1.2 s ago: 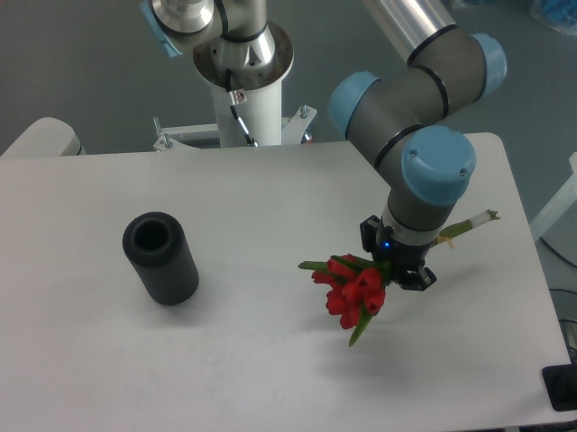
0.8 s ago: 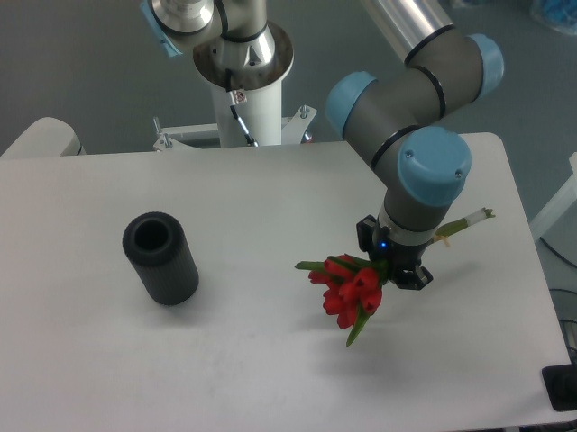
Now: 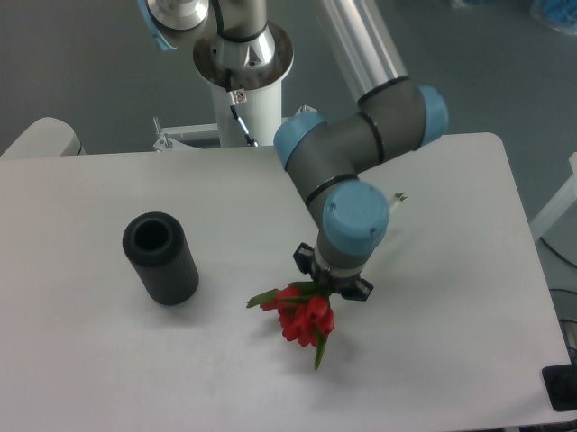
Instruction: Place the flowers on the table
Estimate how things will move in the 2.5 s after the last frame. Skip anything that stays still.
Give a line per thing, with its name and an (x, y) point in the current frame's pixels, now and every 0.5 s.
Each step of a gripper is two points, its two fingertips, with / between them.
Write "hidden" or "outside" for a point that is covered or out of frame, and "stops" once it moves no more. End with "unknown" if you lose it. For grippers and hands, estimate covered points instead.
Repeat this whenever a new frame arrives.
bunch of red tulips: (323, 289) (310, 304) (304, 315) (303, 320) stops
gripper: (325, 289)/(324, 288) (316, 304)/(311, 301) (326, 324)/(290, 300) (339, 330)/(297, 301) (382, 312)/(342, 278) (419, 285)/(381, 247)

